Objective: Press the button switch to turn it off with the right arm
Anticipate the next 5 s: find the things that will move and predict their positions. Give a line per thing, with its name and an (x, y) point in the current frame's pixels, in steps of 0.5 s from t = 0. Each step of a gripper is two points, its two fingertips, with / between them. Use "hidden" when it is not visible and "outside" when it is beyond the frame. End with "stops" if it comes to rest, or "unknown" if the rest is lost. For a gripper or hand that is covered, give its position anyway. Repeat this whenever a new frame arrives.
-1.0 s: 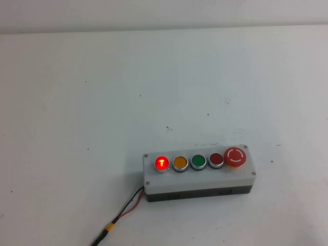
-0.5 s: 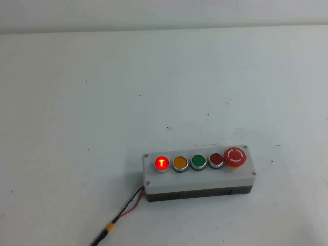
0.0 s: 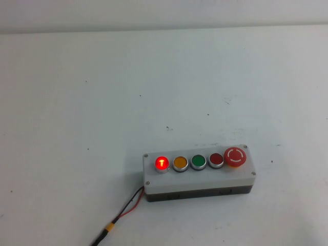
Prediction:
robot's right gripper: outside outside outside outside (190, 155)/(190, 155) (161, 157)/(161, 157) (162, 162)/(162, 162) (162, 163)/(162, 163) (161, 161)/(161, 161) (219, 141)/(219, 140) (291, 209)/(291, 209)

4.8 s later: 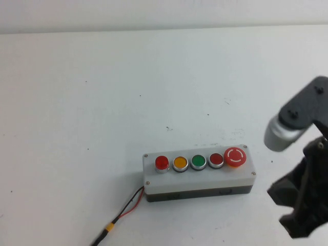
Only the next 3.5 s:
robot's right gripper: (272, 187)/(272, 187) (292, 198)/(292, 198) outside outside outside outside stops

